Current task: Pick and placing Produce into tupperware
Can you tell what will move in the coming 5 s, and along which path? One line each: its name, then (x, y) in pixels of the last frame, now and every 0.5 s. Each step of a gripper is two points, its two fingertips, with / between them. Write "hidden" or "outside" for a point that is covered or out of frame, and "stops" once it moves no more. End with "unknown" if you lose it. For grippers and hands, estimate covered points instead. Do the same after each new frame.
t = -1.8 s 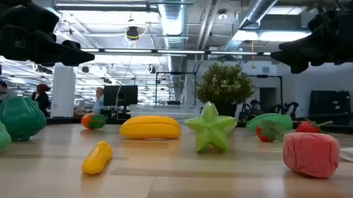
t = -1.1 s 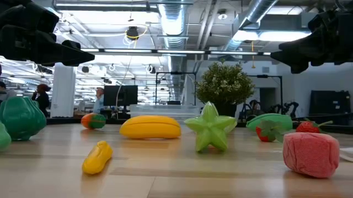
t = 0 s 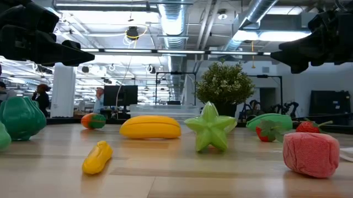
robot's left gripper: (93, 59)/(82, 57) (93, 59)/(82, 57) (93, 59)/(82, 57) (94, 54)/(84, 51) (94, 55)/(84, 52) (92, 60)/(82, 53) (98, 64)/(94, 59) (102, 41)/(95, 31) (109, 64)/(102, 64) (100, 96)/(90, 100) (97, 108)/(87, 111)
robot's right gripper: (278, 48)/(271, 55) (278, 48)/(271, 56) (278, 48)/(271, 55) (278, 40)/(271, 55) (278, 37)/(271, 52) (278, 36)/(271, 51) (277, 36)/(270, 48) (281, 34)/(272, 45) (284, 33)/(273, 44) (284, 38)/(273, 49) (285, 42)/(274, 53)

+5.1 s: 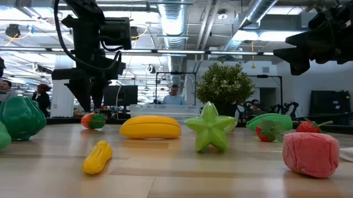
orange toy carrot: (93, 121) (89, 121) (86, 121) stops
robot's left gripper: (97, 108)/(87, 111) (98, 116)/(87, 119) (89, 126)/(78, 129) (87, 125)/(77, 127) stops
robot's right gripper: (285, 42)/(274, 53) (285, 41)/(274, 53) (294, 37)/(279, 49) stops

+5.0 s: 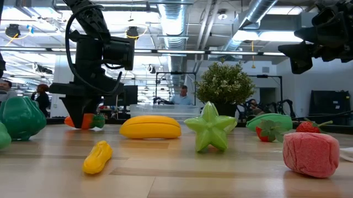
orange toy carrot: (85, 121) (85, 121) (84, 121) (84, 121) (83, 121) (83, 121) (83, 118) (96, 103) (129, 81) (158, 69) (165, 76)
robot's left gripper: (86, 124)/(77, 127) (89, 117)/(82, 119) (89, 117)/(82, 119) (92, 119)/(84, 121) (87, 124)/(78, 126) (86, 124)/(79, 126) (85, 123)/(78, 125) (99, 108)/(93, 108) (134, 85)/(130, 84) (167, 70)/(166, 67) (169, 80)/(168, 77)

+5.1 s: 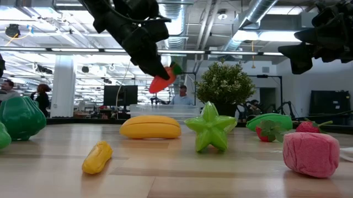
orange toy carrot: (165, 78) (167, 94) (163, 106) (166, 114) (174, 119) stops
robot's left gripper: (168, 82)/(167, 79) (170, 97)/(169, 97) (165, 111)/(164, 112) (165, 112)/(165, 114) (170, 103)/(169, 105) (167, 53)/(161, 49) (124, 51)/(110, 39) (109, 53)/(92, 42) (101, 59)/(83, 50) (105, 57)/(87, 48) (105, 57)/(88, 48)
robot's right gripper: (294, 38)/(279, 50) (294, 38)/(279, 49) (294, 38)/(279, 50) (293, 42)/(278, 54) (293, 42)/(278, 54) (291, 43)/(277, 56) (292, 54)/(278, 66) (282, 95)/(275, 99) (278, 108)/(274, 109) (273, 117)/(270, 117) (269, 125)/(267, 124)

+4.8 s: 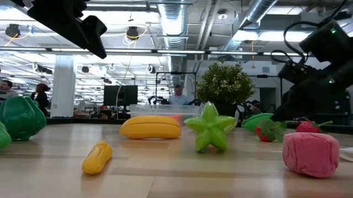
green toy pea pod: (265, 123) (264, 124) (263, 124) (262, 124) (259, 120) (249, 103) (239, 86) (226, 68) (199, 56) (164, 75) (163, 85)
robot's left gripper: (105, 57)/(88, 48) (105, 57)/(89, 48) (105, 57)/(89, 48) (105, 57)/(88, 48) (105, 57)/(89, 48) (105, 57)/(89, 48) (105, 57)/(89, 48) (104, 57)/(88, 49) (104, 58)/(87, 50) (92, 63)/(73, 55) (88, 62)/(67, 55)
robot's right gripper: (269, 122)/(267, 121) (267, 127)/(265, 126) (261, 129)/(260, 128) (261, 131)/(259, 129) (261, 131)/(260, 129) (261, 129)/(259, 127) (249, 109)/(245, 111) (223, 71)/(220, 75) (194, 61)/(194, 66) (158, 81)/(164, 83) (158, 94)/(166, 96)

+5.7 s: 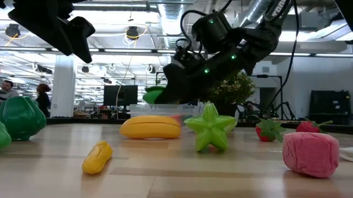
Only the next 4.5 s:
green toy pea pod: (162, 99) (161, 103) (158, 115) stops
robot's left gripper: (90, 62)/(71, 54) (89, 62)/(71, 54) (90, 62)/(71, 55) (90, 62)/(71, 55) (81, 63)/(57, 51) (62, 70)/(35, 55) (50, 90)/(24, 77) (53, 88)/(33, 74) (42, 109)/(17, 102) (37, 122)/(7, 118)
robot's right gripper: (155, 102)/(164, 103) (155, 107)/(164, 108) (154, 107)/(164, 107) (152, 96)/(162, 96) (162, 74)/(168, 74) (195, 77)/(189, 75) (218, 72)/(201, 73) (233, 69)/(210, 72) (231, 67)/(209, 71) (228, 66)/(206, 70)

